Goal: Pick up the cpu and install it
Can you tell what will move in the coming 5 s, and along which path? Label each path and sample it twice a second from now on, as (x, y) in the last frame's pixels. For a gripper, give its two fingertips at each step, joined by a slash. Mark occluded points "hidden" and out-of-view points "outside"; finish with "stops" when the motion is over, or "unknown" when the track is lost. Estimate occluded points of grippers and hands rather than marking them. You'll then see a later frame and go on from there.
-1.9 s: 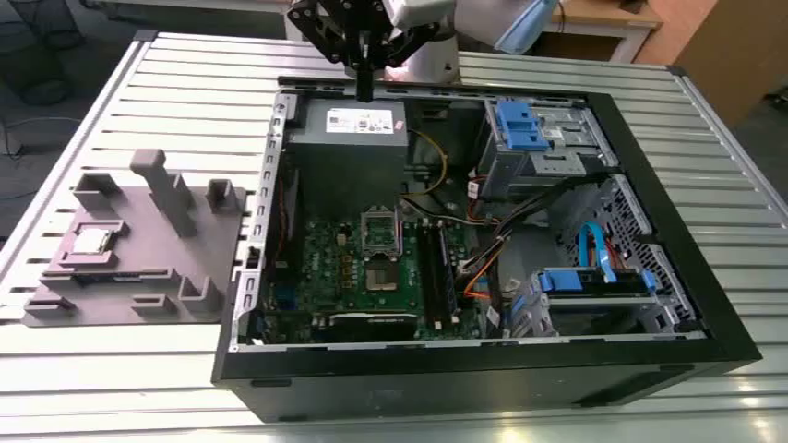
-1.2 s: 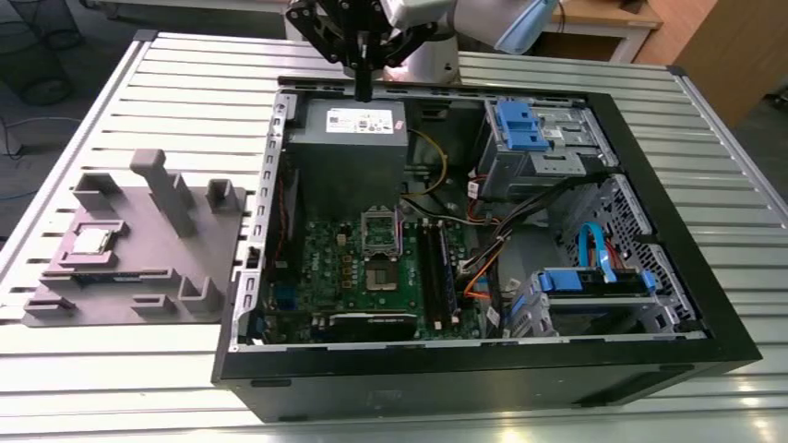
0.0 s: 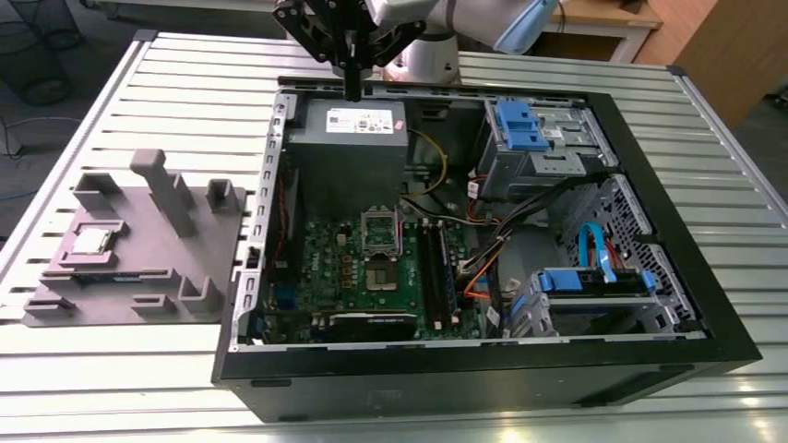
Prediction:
gripper: (357, 101)/(356, 101) (351, 101)/(350, 101) (347, 101)/(346, 101) (346, 101)/(345, 101) (345, 101)/(344, 101) (342, 101)/(340, 101) (336, 101)/(335, 101) (331, 101)/(330, 101) (326, 101)/(324, 101) (320, 100)/(318, 100) (314, 100)/(313, 100)

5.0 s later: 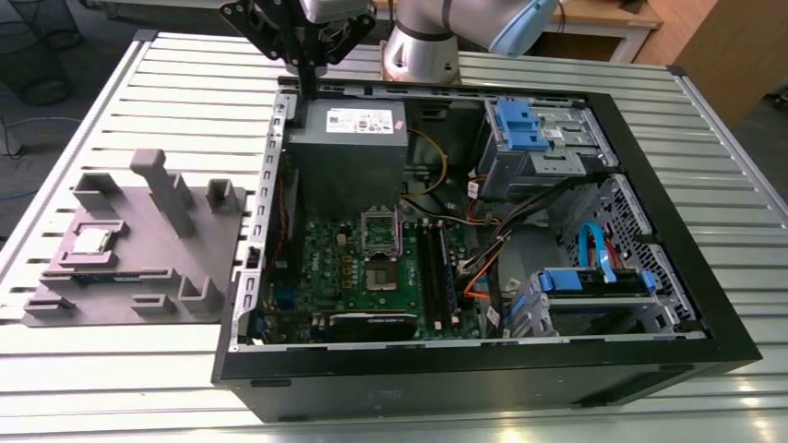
gripper: (314, 100)/(313, 100) (314, 100)/(312, 100) (312, 100)/(311, 100) (308, 100)/(307, 100) (305, 100)/(304, 100) (303, 100)/(302, 100) (302, 100)/(300, 100) (301, 100)/(299, 100) (301, 100)/(299, 100) (299, 100)/(298, 100) (293, 100)/(292, 100)

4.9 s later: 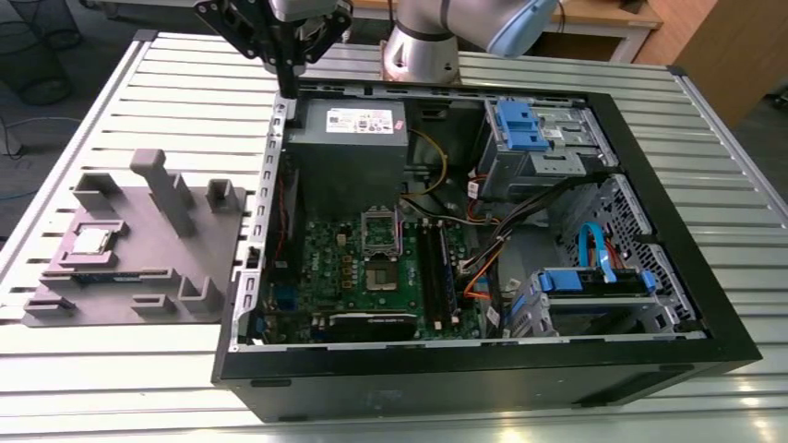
gripper: (295, 100)/(293, 100) (287, 100)/(286, 100) (279, 100)/(277, 100) (271, 99)/(270, 99) (264, 99)/(262, 99) (260, 99)/(259, 99) (260, 99)/(258, 99) (259, 99)/(257, 99) (255, 99)/(253, 99) (247, 99)/(245, 99) (237, 99)/(236, 99)

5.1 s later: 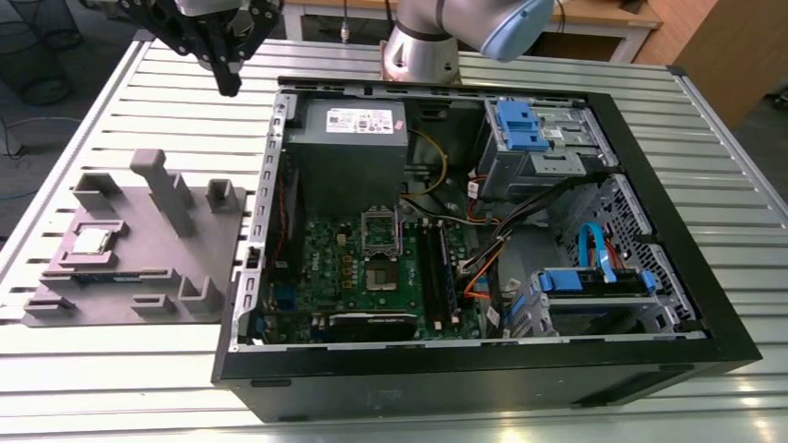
gripper: (235, 99)/(234, 99) (226, 99)/(224, 98) (217, 98)/(215, 98) (211, 98)/(210, 98) (211, 98)/(209, 98) (209, 98)/(208, 98) (205, 98)/(204, 98) (198, 98)/(197, 98) (189, 98)/(188, 98) (177, 98)/(176, 98) (163, 98)/(161, 98)

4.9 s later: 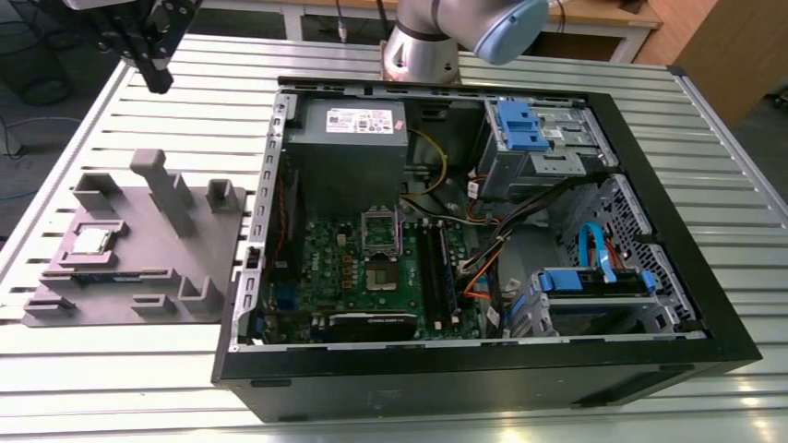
gripper: (166, 98)/(165, 98) (150, 98)/(148, 98) (136, 100)/(134, 100) (120, 104)/(119, 104) (110, 107)/(109, 107) (104, 110)/(103, 110) (104, 110)/(102, 110) (103, 116)/(102, 116) (103, 127)/(102, 127) (103, 139)/(102, 138) (101, 149)/(100, 148)

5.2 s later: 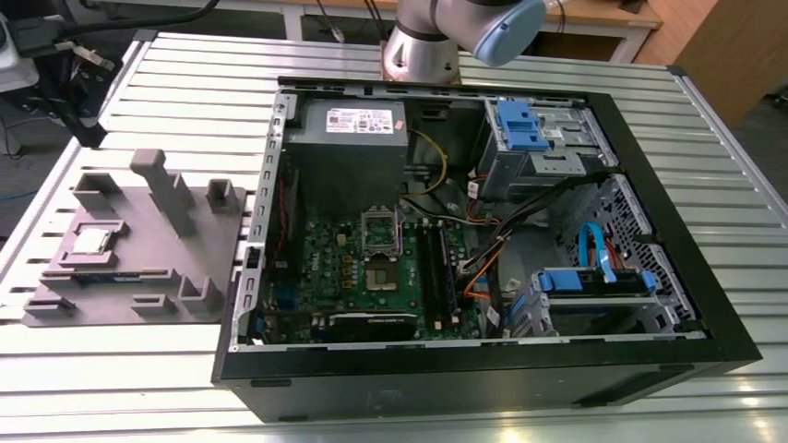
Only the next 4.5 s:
gripper: (100, 152)/(98, 152) (96, 161)/(94, 161) (94, 169)/(93, 169) (91, 176)/(90, 176) (86, 181)/(85, 181) (85, 182)/(83, 182) (84, 182)/(83, 182) (84, 182)/(83, 182) (79, 183)/(78, 183) (73, 186)/(72, 186)

